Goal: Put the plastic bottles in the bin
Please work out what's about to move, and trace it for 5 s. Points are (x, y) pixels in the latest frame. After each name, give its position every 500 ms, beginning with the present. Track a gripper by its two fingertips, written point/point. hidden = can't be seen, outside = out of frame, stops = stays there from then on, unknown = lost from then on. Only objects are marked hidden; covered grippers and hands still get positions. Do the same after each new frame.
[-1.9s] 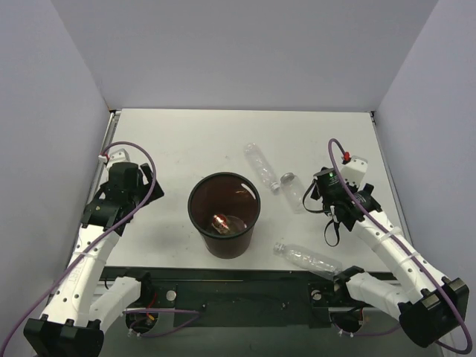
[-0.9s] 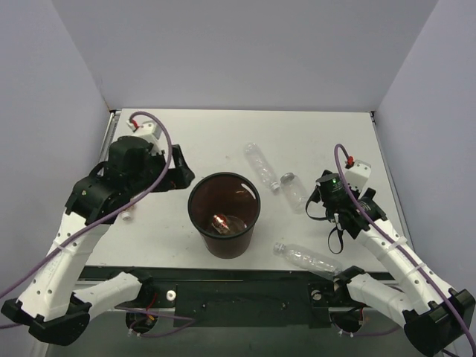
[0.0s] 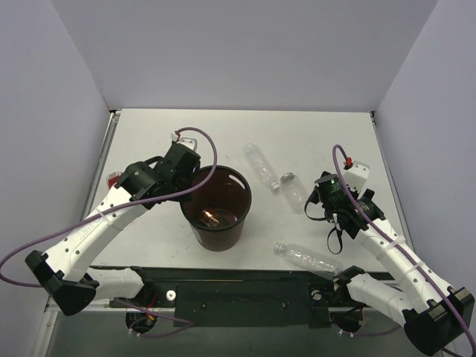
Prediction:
brown waste bin: (216, 207) (170, 173) (201, 153) (211, 151) stops
bottle with red and yellow label: (122, 196) (122, 196) (122, 196) (122, 196) (122, 196) (122, 196) (126, 191) (139, 120) (191, 90) (220, 149) (220, 152)
small clear bottle with red label: (216, 219) (165, 185) hidden hidden hidden hidden hidden hidden hidden hidden hidden
robot's left gripper: (182, 193)/(185, 193) (137, 170)/(141, 168) (170, 153)/(172, 151) (163, 152)/(183, 140) (100, 176)/(121, 157) (107, 201)/(129, 188) (118, 201)/(131, 192) (134, 128)/(152, 121) (181, 94)/(199, 97) (193, 118)/(215, 119) (176, 124)/(203, 128)
robot's right gripper: (322, 195)/(349, 207) (322, 196)/(349, 207) (324, 198)/(351, 210) (324, 199)/(351, 211) (322, 201)/(349, 212) (320, 203)/(347, 214) (321, 203)/(347, 214) (320, 203)/(346, 215) (319, 204)/(345, 215) (320, 205)/(347, 217) (301, 195)/(329, 197)

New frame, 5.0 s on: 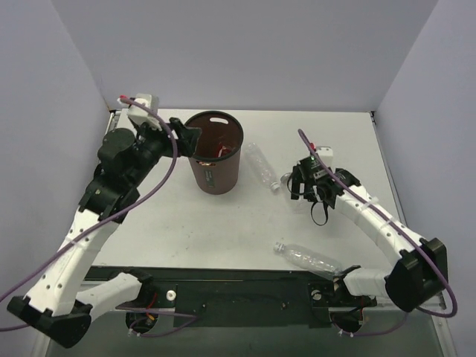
short clear bottle with silver lid: (295, 193) (296, 191) (307, 151) (269, 111) (225, 121) (204, 153) stops
slim clear plastic bottle: (261, 167) (261, 167) (261, 167) (261, 167) (261, 167) (261, 167) (261, 167) (261, 167) (267, 161) (278, 107) (229, 104)
robot's left gripper: (173, 125)/(200, 129) (145, 160)/(174, 162) (137, 172)/(167, 173) (133, 181)/(163, 179) (134, 192)/(162, 188) (134, 196)/(162, 192) (126, 197)/(154, 190) (123, 202)/(151, 193) (121, 205)/(149, 196) stops
robot's right gripper: (299, 194)/(327, 196) (285, 195)/(308, 193) (300, 174)/(315, 175) (271, 103)/(289, 104) (213, 116)/(235, 114) (235, 128)/(262, 126) (273, 160)/(297, 161) (255, 163)/(276, 162) (260, 169)/(270, 169) (274, 111)/(286, 112) (217, 105)/(229, 104)

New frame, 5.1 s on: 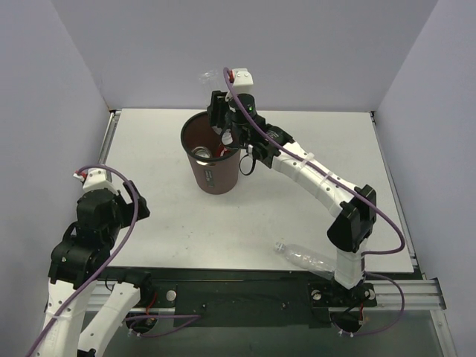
slim clear plastic bottle: (216, 104) (202, 125) (201, 125) (201, 125) (201, 125) (201, 125) (201, 125) (201, 125) (200, 125) (196, 128) (199, 132)
large clear bottle with white cap: (309, 260) (309, 260) (309, 260) (309, 260) (310, 260) (308, 245) (298, 178) (237, 121) (217, 114) (219, 130) (218, 130)
robot's left gripper: (117, 209)/(145, 199) (116, 210)/(144, 199) (123, 203)/(150, 194) (129, 198)/(156, 190) (128, 198)/(155, 190) (128, 198)/(155, 190) (126, 199)/(153, 190) (123, 203)/(150, 194) (119, 207)/(146, 198) (119, 208)/(146, 198) (123, 203)/(150, 194)
robot's right gripper: (211, 107)/(223, 106) (213, 114)/(240, 112) (291, 190)/(318, 194) (286, 250)/(312, 244) (285, 259)/(303, 248) (284, 247)/(299, 239) (281, 169)/(301, 168) (224, 105)/(243, 104) (203, 98)/(221, 99) (210, 103)/(239, 105) (296, 142)/(326, 150)

